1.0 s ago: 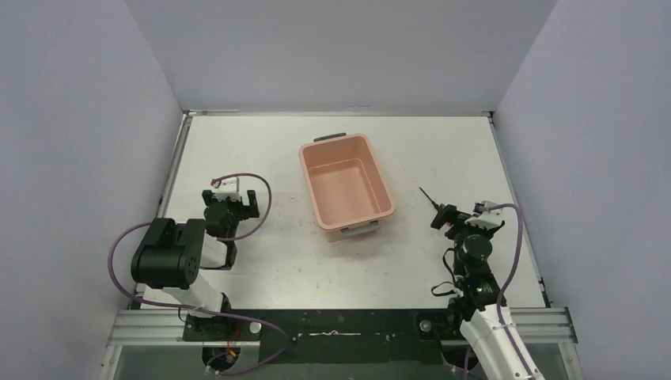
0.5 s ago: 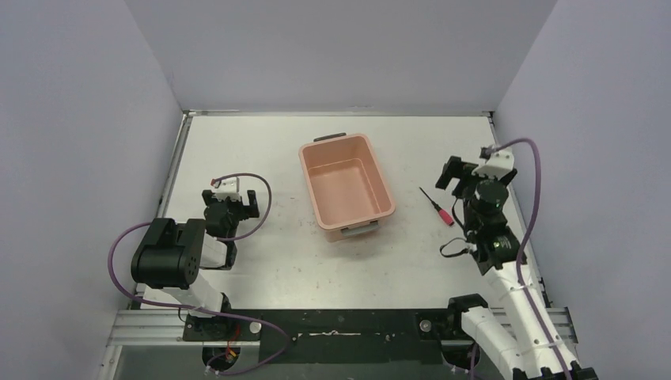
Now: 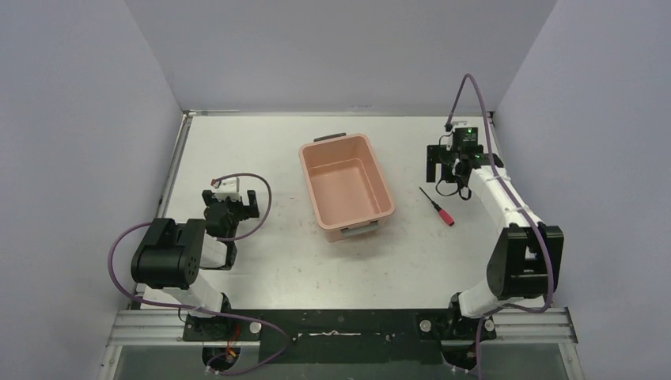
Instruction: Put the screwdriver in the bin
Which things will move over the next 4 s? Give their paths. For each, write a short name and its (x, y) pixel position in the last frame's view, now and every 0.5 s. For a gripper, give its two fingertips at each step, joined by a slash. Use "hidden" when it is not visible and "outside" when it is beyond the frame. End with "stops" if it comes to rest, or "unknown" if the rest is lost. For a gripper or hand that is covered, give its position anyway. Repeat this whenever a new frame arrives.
red-handled screwdriver: (437, 207) (436, 206) (448, 184) (402, 144) (350, 183) (346, 203) stops
right gripper: (430, 181)/(451, 181) (434, 208)/(440, 208) (446, 187)/(453, 187) (400, 155)/(408, 156) (346, 188)/(354, 188) (335, 206)/(355, 201) (344, 179)/(366, 176) (408, 208)/(425, 213) (441, 224)/(457, 233)

